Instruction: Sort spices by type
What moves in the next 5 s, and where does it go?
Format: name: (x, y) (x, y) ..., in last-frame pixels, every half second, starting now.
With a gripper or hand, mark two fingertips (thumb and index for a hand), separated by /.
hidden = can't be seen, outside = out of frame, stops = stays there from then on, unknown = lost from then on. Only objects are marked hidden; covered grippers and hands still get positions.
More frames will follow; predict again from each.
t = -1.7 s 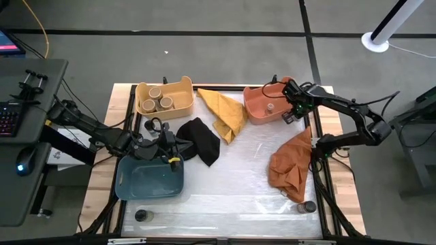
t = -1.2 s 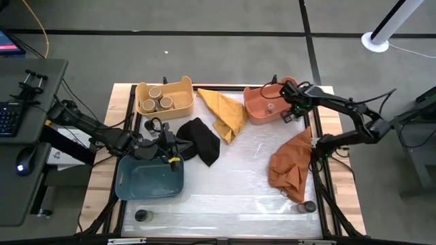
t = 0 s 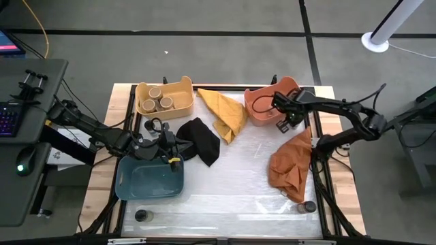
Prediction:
black-gloved hand: outside outside outside outside outside outside outside outside outside (253, 238)/(266, 233) (263, 233)/(273, 227)
robot's right gripper: (292, 124)/(292, 124) (274, 135)/(274, 135) (252, 138)/(252, 138) (250, 147)/(252, 136) (252, 149)/(251, 136) (253, 146)/(252, 138) (250, 125)/(252, 118) (264, 109)/(269, 103) (254, 100)/(259, 94) (248, 94)/(252, 88) (253, 88)/(258, 83)

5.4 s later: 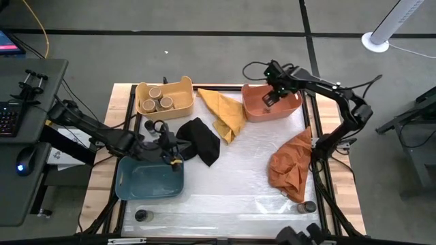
black-capped jar of red-brown spice: (306, 208) (306, 208) (306, 208) (306, 208) (306, 208) (306, 208) (306, 208) (306, 208) (306, 208) hidden (292, 203)
black-gloved hand: (277, 240)/(286, 228) (276, 238)/(290, 218) (279, 239)/(291, 222) (282, 241)/(292, 227) (285, 243)/(293, 231) outside outside outside outside outside outside
robot's right gripper: (274, 98)/(279, 94) (277, 102)/(284, 100) (275, 103)/(282, 101) (272, 103)/(282, 101) (267, 91)/(278, 87) (265, 140)/(270, 132) (288, 188)/(293, 180) (310, 205)/(313, 201) (313, 211)/(313, 211) (307, 206)/(307, 206) (282, 200)/(282, 200)

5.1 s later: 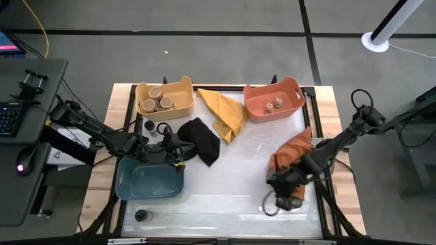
black-capped jar of red-brown spice: (292, 203) (292, 203) hidden hidden hidden hidden (271, 197) (271, 193) hidden (279, 181) (264, 169)
robot's left gripper: (195, 145)/(195, 145) (195, 145)/(195, 145) (195, 145)/(195, 145) (195, 145)/(195, 145) (195, 145)/(195, 145) (195, 145)/(195, 145) (195, 145)/(195, 145) (195, 145)/(195, 145) (195, 145)/(195, 145) (198, 146)/(198, 146) (217, 148)/(220, 158)
robot's right gripper: (276, 197)/(276, 197) (287, 197)/(287, 197) (299, 203)/(299, 203) (297, 203)/(297, 203) (298, 205)/(298, 205) (283, 205)/(283, 205) (277, 196)/(277, 196) (272, 199)/(273, 193) (277, 202)/(279, 188) (275, 202)/(276, 190) (253, 187)/(254, 178)

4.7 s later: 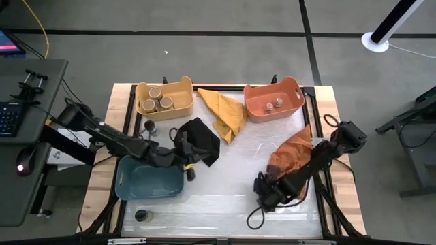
black-capped jar of red-brown spice: (272, 176) (259, 165) (248, 158) (244, 158) (242, 157) stops
robot's left gripper: (209, 152)/(209, 154) (226, 154)/(227, 168) (236, 163)/(232, 176) (235, 162)/(232, 175) (234, 164)/(233, 171) (231, 158)/(230, 165) (226, 161)/(225, 161) (223, 159)/(223, 160) (233, 155)/(233, 160) (237, 156)/(236, 169) (236, 150)/(235, 164)
robot's right gripper: (263, 194)/(264, 185) (247, 178)/(248, 170) (237, 175)/(237, 166) (234, 175)/(233, 166) (233, 175)/(232, 164) (232, 171)/(232, 158) (236, 167)/(236, 155) (247, 159)/(249, 147) (252, 147)/(256, 135) (257, 147)/(262, 136) (256, 148)/(261, 136)

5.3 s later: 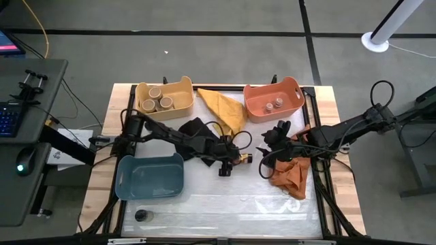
black-capped jar of red-brown spice: (240, 159) (235, 150) (229, 147) (223, 145) (220, 143) (221, 141) (227, 141) (229, 152) (229, 156) (227, 154) (223, 149)
robot's left gripper: (235, 152)/(235, 164) (230, 147)/(230, 153) (216, 130)/(217, 137) (213, 138)/(214, 146) (217, 140)/(217, 148) (216, 134)/(217, 148) (214, 133)/(216, 152) (219, 144)/(220, 162) (224, 148)/(224, 164) (223, 152)/(223, 160) (223, 151)/(223, 158)
robot's right gripper: (256, 148)/(261, 136) (255, 148)/(260, 136) (241, 142)/(245, 129) (225, 144)/(228, 130) (225, 148)/(226, 134) (226, 146)/(227, 136) (229, 147)/(231, 138) (227, 157)/(227, 148) (227, 161)/(226, 152) stops

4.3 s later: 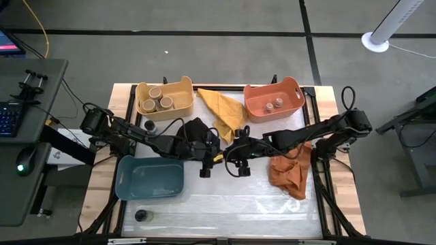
black-capped jar of red-brown spice: (228, 155) (224, 151) (220, 146) (215, 142) (220, 143) (227, 146) (228, 147) (232, 148) (232, 150) (231, 154) (231, 155)
robot's left gripper: (222, 151)/(222, 160) (223, 151)/(223, 159) (220, 146)/(220, 151) (211, 140)/(211, 145) (227, 146)/(227, 150) (229, 146)/(229, 151) (227, 139)/(227, 148) (218, 139)/(219, 150) (224, 140)/(225, 154) (234, 144)/(234, 160) (234, 147)/(234, 160)
robot's right gripper: (226, 161)/(226, 152) (226, 161)/(226, 152) (226, 151)/(229, 135) (230, 155)/(232, 141) (222, 156)/(224, 142) (222, 154)/(223, 145) (222, 153)/(223, 145) (229, 153)/(230, 146) (231, 159)/(232, 152) (230, 162)/(231, 155) (231, 164)/(231, 156)

